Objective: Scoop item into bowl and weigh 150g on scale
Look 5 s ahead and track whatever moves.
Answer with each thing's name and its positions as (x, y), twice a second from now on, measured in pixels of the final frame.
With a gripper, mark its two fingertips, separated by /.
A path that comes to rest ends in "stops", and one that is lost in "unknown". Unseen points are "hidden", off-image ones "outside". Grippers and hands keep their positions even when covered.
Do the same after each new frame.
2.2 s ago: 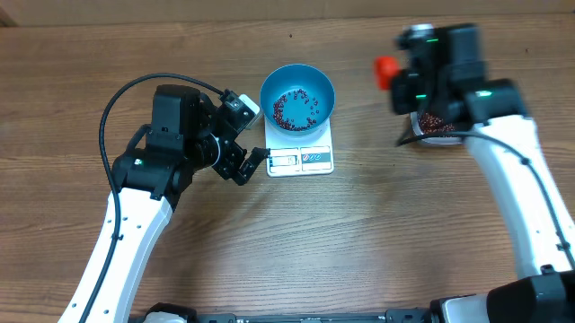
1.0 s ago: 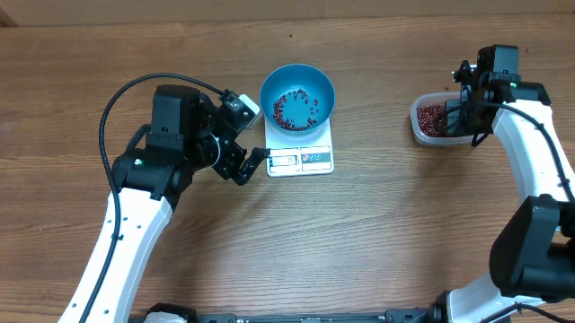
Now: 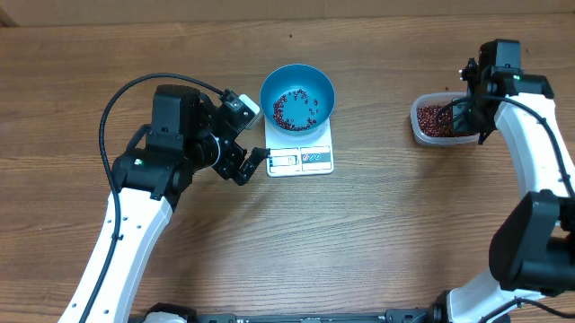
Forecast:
red measuring scoop: hidden hidden (456, 120) (450, 120) (451, 119) (458, 117) (465, 113) (471, 107) (450, 93) (401, 89) (365, 91)
robot's right gripper: (469, 124)/(469, 124) (454, 126)/(454, 126) (456, 125)/(456, 125) (453, 125)/(453, 125) (445, 129)/(445, 129) (470, 129)/(470, 129) (478, 130)/(478, 130) (482, 123)/(482, 123) (467, 111)/(467, 111) (411, 107)/(411, 107) (367, 102)/(367, 102)

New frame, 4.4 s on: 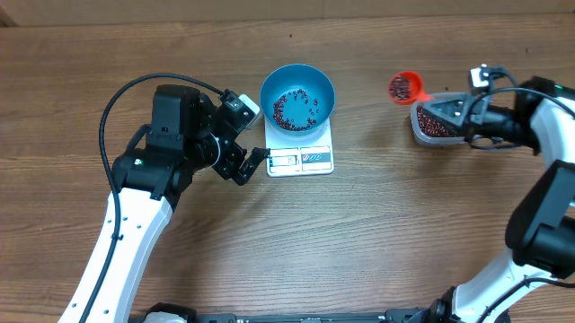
red measuring scoop: (409, 89) (372, 91) (336, 92) (313, 92) (310, 91) (308, 92) hidden hidden (381, 59) (432, 78) (465, 94)
robot's right gripper: (422, 108)/(422, 108) (376, 102)/(376, 102) (340, 105)/(340, 105) (323, 103)/(323, 103) (322, 104)/(322, 104) (317, 110)/(317, 110) (314, 109)/(314, 109) (318, 102)/(318, 102) (398, 69)/(398, 69) (466, 77)/(466, 77) (468, 106)/(468, 106)

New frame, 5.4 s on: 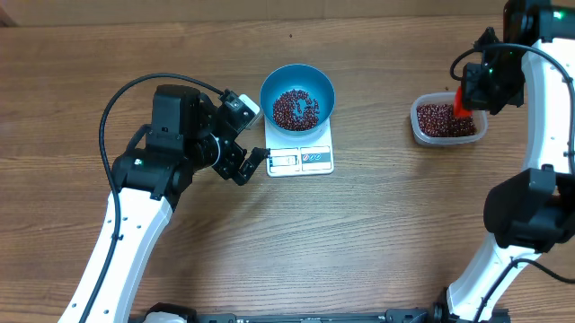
red measuring scoop: (463, 102) (466, 107) (465, 112) (457, 114) (448, 115) (439, 117) (441, 116) (464, 109) (454, 89) (395, 79) (353, 79)
robot's right gripper: (466, 109)/(466, 109) (470, 112)/(470, 112) (468, 115)/(468, 115) (466, 118)/(466, 118) (454, 117)/(454, 117) (439, 123)/(439, 123) (450, 121)/(450, 121) (477, 118)/(477, 118) (470, 104)/(470, 104) (412, 90)/(412, 90) (348, 99)/(348, 99)

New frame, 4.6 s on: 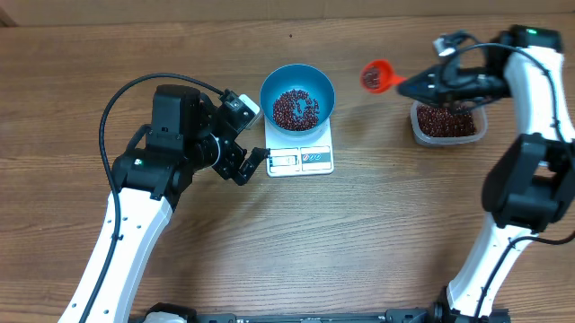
red measuring scoop: (381, 77) (347, 80) (312, 82) (303, 80) hidden hidden (382, 56) (458, 63) (458, 91) (459, 110) (462, 115)
robot's right gripper: (396, 92)/(396, 92) (343, 101)/(343, 101) (322, 97)/(322, 97) (315, 97)/(315, 97) (318, 92)/(318, 92) (316, 88)/(316, 88) (392, 59)/(392, 59) (475, 79)/(475, 79) (464, 111)/(464, 111) (464, 114)/(464, 114) (471, 124)/(471, 124)

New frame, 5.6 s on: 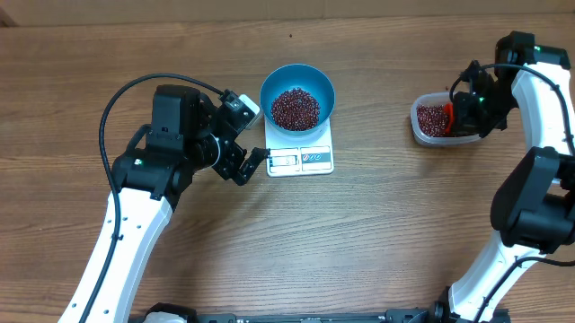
red measuring scoop: (451, 118) (446, 118) (441, 119) (437, 116) (460, 113) (466, 112) (428, 104) (380, 96) (332, 87) (318, 88) (311, 85)
robot's right gripper: (452, 130)/(452, 130) (444, 132)/(444, 132) (441, 132)/(441, 132) (435, 128)/(435, 128) (467, 126)/(467, 126) (476, 126)/(476, 126) (453, 115)/(453, 115) (390, 111)/(390, 111) (346, 105)/(346, 105) (321, 104)/(321, 104) (321, 106)/(321, 106)

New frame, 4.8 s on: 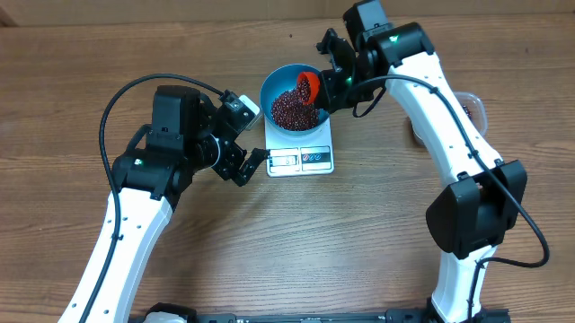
red measuring scoop: (310, 88) (312, 81) (309, 76) (306, 70) (356, 59) (426, 54) (444, 91) (456, 115) hidden hidden hidden
robot's right gripper: (320, 106)/(320, 106) (322, 100)/(322, 100) (320, 99)/(320, 99) (317, 93)/(317, 93) (345, 71)/(345, 71) (442, 79)/(442, 79) (459, 109)/(459, 109) (461, 125)/(461, 125) (469, 121)/(469, 121) (463, 125)/(463, 125) (446, 126)/(446, 126)

